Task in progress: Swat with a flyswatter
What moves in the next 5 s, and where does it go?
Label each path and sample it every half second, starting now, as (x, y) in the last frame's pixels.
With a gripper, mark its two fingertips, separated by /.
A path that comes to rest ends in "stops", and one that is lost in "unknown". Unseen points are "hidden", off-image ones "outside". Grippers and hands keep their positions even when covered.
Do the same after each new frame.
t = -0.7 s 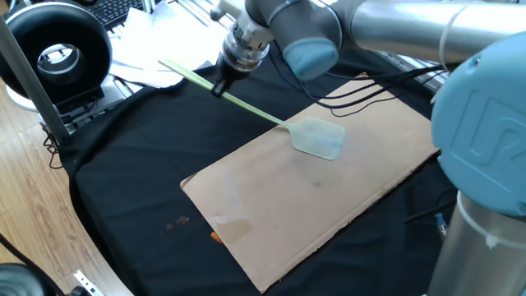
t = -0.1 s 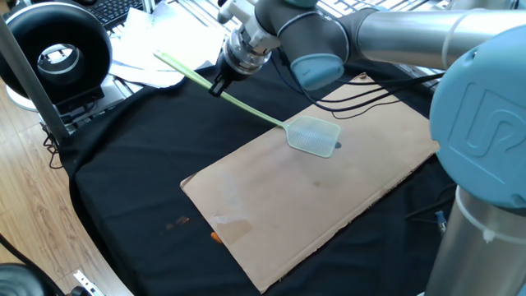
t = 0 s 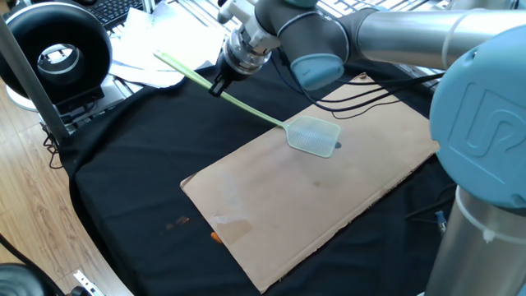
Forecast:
light green flyswatter: (261, 113) (271, 118) (279, 122) (286, 125) (298, 127) (306, 131) (296, 140) (288, 149) (280, 159) stops
gripper: (214, 92)/(214, 91) (223, 97)/(224, 96) (229, 100)/(229, 99) (231, 102)/(231, 102) (251, 111)/(251, 111) (257, 107)/(257, 107) (245, 112)/(246, 112) (241, 118)/(241, 118) (231, 121)/(244, 115) (224, 122)/(242, 113) (228, 122)/(245, 113)

